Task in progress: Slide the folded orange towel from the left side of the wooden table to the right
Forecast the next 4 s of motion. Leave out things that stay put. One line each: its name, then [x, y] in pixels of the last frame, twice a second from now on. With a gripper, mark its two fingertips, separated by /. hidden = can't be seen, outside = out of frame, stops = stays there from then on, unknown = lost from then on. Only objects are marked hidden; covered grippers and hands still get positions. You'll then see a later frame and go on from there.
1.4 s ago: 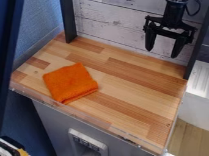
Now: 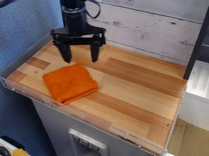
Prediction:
folded orange towel: [70, 83] [70, 83] [70, 83] [70, 83] [70, 83] [80, 81] [100, 78] [115, 78] [123, 78]
black robot gripper: [68, 62]/[94, 61] [67, 65]/[82, 65] [66, 68]/[70, 68] [70, 76]/[74, 76] [72, 82]/[76, 82] [82, 82]/[86, 82] [103, 80]/[107, 80] [118, 80]/[121, 80] [125, 80]/[129, 80]

